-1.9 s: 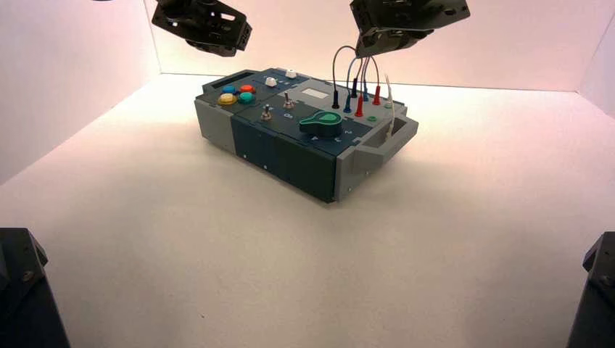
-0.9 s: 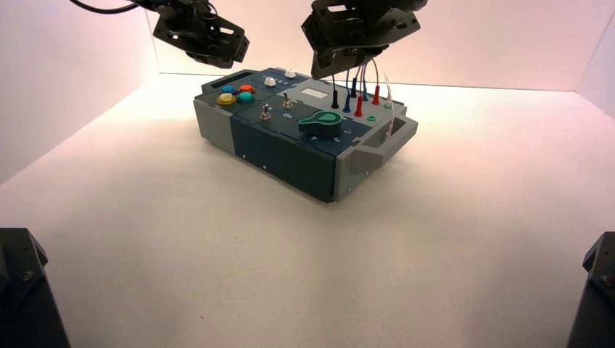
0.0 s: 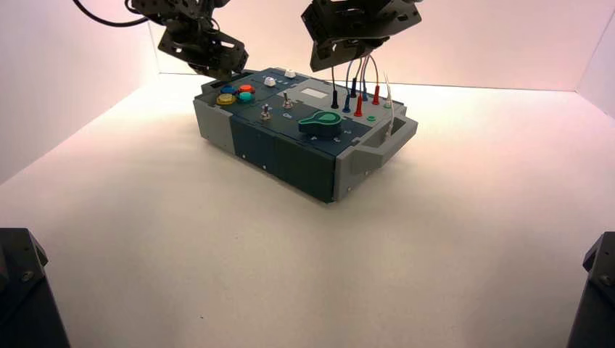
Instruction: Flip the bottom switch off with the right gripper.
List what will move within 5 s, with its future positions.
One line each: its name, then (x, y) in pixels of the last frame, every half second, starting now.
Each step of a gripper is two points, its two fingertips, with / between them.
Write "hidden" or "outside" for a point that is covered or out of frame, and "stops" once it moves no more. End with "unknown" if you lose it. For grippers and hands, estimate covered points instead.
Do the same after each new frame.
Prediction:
robot's right gripper: (316, 63)/(317, 63) (299, 65)/(299, 65) (290, 78)/(291, 78) (270, 95)/(270, 95) (268, 94)/(269, 94) (262, 97)/(262, 97) (253, 104)/(254, 103) (274, 96)/(275, 96) (271, 103)/(272, 103) stops

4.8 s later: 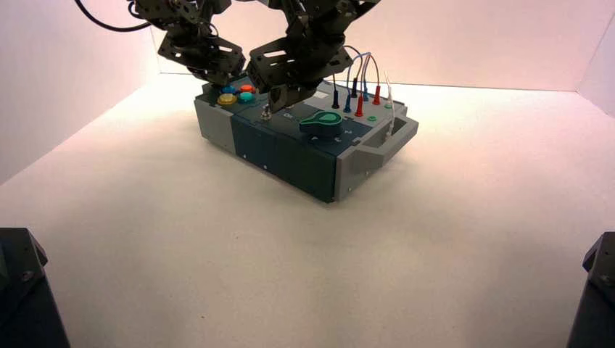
robot's right gripper: (273, 107)/(274, 107) (273, 107)/(273, 107) (266, 98)/(267, 98) (269, 100)/(269, 100) (277, 109)/(278, 109) (277, 111)/(277, 111) (273, 111)/(274, 111) (265, 104)/(265, 103) (261, 102)/(262, 102) (268, 102)/(268, 102) (273, 96)/(273, 96)

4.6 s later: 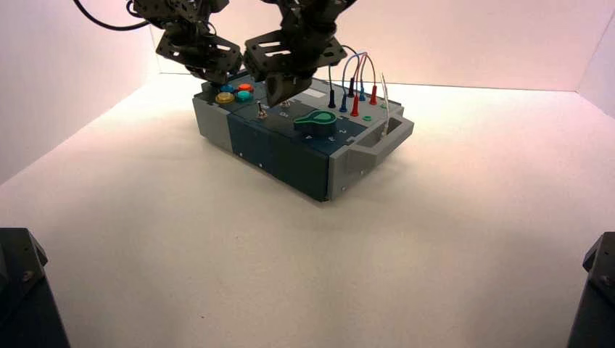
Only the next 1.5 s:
robot's right gripper: (272, 102)/(272, 101) (272, 89)/(273, 89) (310, 63)/(310, 63) (310, 61)/(310, 60)

